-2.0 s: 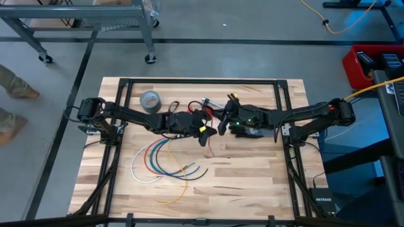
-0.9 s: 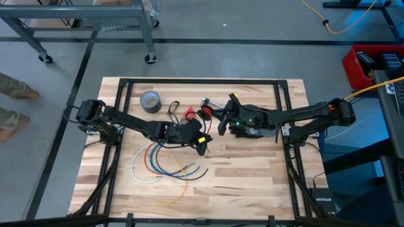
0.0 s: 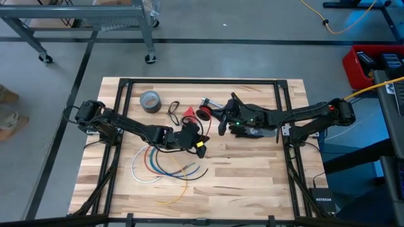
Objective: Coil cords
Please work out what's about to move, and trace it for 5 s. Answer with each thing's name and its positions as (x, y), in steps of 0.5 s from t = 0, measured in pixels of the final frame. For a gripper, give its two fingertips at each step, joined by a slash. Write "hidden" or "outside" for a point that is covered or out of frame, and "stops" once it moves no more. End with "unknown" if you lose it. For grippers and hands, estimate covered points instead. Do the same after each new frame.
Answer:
black spool of red wire: (203, 113) (203, 115) (210, 130) (213, 133) (215, 133) (211, 131) (206, 129) (203, 126) stops
robot's left gripper: (209, 138)/(209, 138) (205, 136)/(205, 136) (200, 137)/(200, 137) (202, 138)/(202, 138) (205, 134)/(205, 134) (209, 132)/(209, 132) (211, 131)/(211, 131) (211, 134)/(212, 135) (211, 139)/(211, 139) (213, 137)/(213, 137) (209, 151)/(209, 151)
robot's right gripper: (210, 111)/(210, 111) (209, 112)/(209, 112) (213, 129)/(213, 129) (219, 131)/(219, 131) (220, 130)/(220, 130) (214, 130)/(214, 130) (211, 127)/(211, 127) (208, 124)/(208, 124) (208, 123)/(208, 123) stops

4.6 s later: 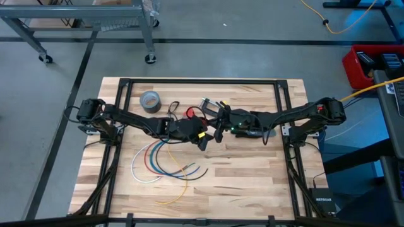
robot's left gripper: (213, 137)/(213, 137) (207, 155)/(207, 156) (198, 152)/(198, 152) (176, 145)/(176, 145) (179, 145)/(179, 145) (187, 146)/(189, 148) (190, 141)/(194, 144) (200, 140)/(203, 143) (207, 138)/(210, 141) stops

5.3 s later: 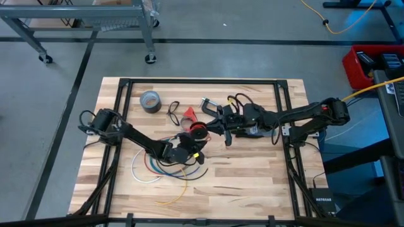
black spool of red wire: (199, 131) (205, 139) (211, 139) (212, 133) (213, 128) (209, 126) (205, 124) (205, 124) (209, 128) (212, 129) (207, 127)
robot's left gripper: (208, 141)/(208, 141) (188, 143)/(188, 143) (182, 138)/(182, 138) (188, 134)/(188, 134) (202, 122)/(202, 122) (210, 132)/(210, 132) (206, 137)/(206, 137) (197, 137)/(197, 137) (194, 130)/(194, 130) (202, 125)/(202, 125) (204, 124)/(204, 124)
robot's right gripper: (202, 126)/(202, 126) (208, 134)/(208, 134) (215, 137)/(215, 136) (218, 129)/(218, 129) (218, 125)/(218, 125) (214, 114)/(214, 114) (210, 113)/(210, 113) (209, 125)/(209, 124) (215, 131)/(215, 131) (218, 127)/(218, 126) (211, 125)/(211, 125)

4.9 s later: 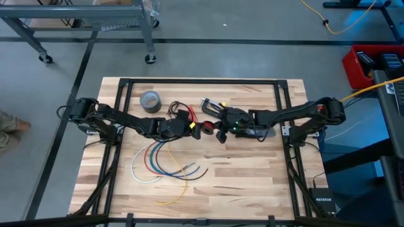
black spool of red wire: (208, 128) (203, 122) (198, 119) (196, 118) (196, 120) (196, 122) (196, 122) (195, 121) (195, 122) (196, 125) (200, 134)
robot's left gripper: (204, 124)/(204, 124) (205, 125)/(205, 125) (205, 128)/(205, 128) (203, 131)/(203, 131) (203, 131)/(203, 132) (204, 133)/(204, 133) (204, 133)/(204, 133) (203, 132)/(205, 135) (203, 132)/(204, 134) (202, 136)/(202, 136) (199, 140)/(199, 140)
robot's right gripper: (213, 125)/(213, 125) (206, 122)/(206, 121) (204, 116)/(204, 116) (202, 115)/(202, 115) (201, 118)/(201, 118) (201, 120)/(201, 120) (201, 120)/(201, 120) (200, 119)/(200, 119) (200, 120)/(200, 120) (200, 123)/(200, 123) (204, 131)/(204, 131)

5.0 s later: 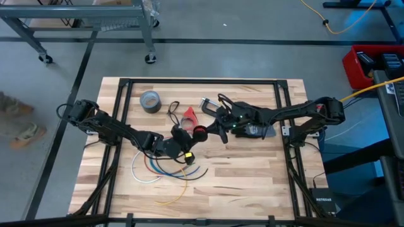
black spool of red wire: (200, 134) (202, 139) (202, 146) (201, 152) stops
robot's left gripper: (199, 140)/(199, 140) (197, 142)/(197, 142) (195, 144)/(195, 144) (194, 155)/(194, 155) (194, 158)/(194, 158) (194, 158)/(195, 158) (192, 155)/(194, 157) (189, 157)/(190, 158) (178, 151)/(178, 151) (164, 132)/(164, 132) (154, 127)/(154, 127)
robot's right gripper: (204, 131)/(204, 131) (207, 138)/(207, 138) (207, 145)/(207, 145) (205, 155)/(205, 155) (206, 159)/(206, 159) (206, 158)/(206, 156) (206, 159)/(207, 154) (207, 158)/(209, 154) (212, 154)/(214, 150) (216, 138)/(216, 132) (235, 121)/(236, 114)

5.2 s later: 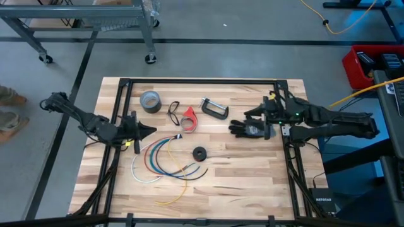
robot's left gripper: (157, 129)/(157, 129) (160, 134)/(160, 134) (161, 133)/(161, 133) (162, 134)/(162, 134) (162, 139)/(162, 139) (161, 141)/(161, 141) (160, 140)/(160, 140) (158, 141)/(158, 141) (155, 137)/(155, 137) stops
robot's right gripper: (243, 121)/(243, 114) (246, 123)/(245, 117) (244, 127)/(243, 121) (244, 133)/(243, 127) (243, 135)/(242, 129) (242, 133)/(242, 127) (242, 133)/(243, 127) (243, 133)/(243, 127) (247, 129)/(247, 123) stops

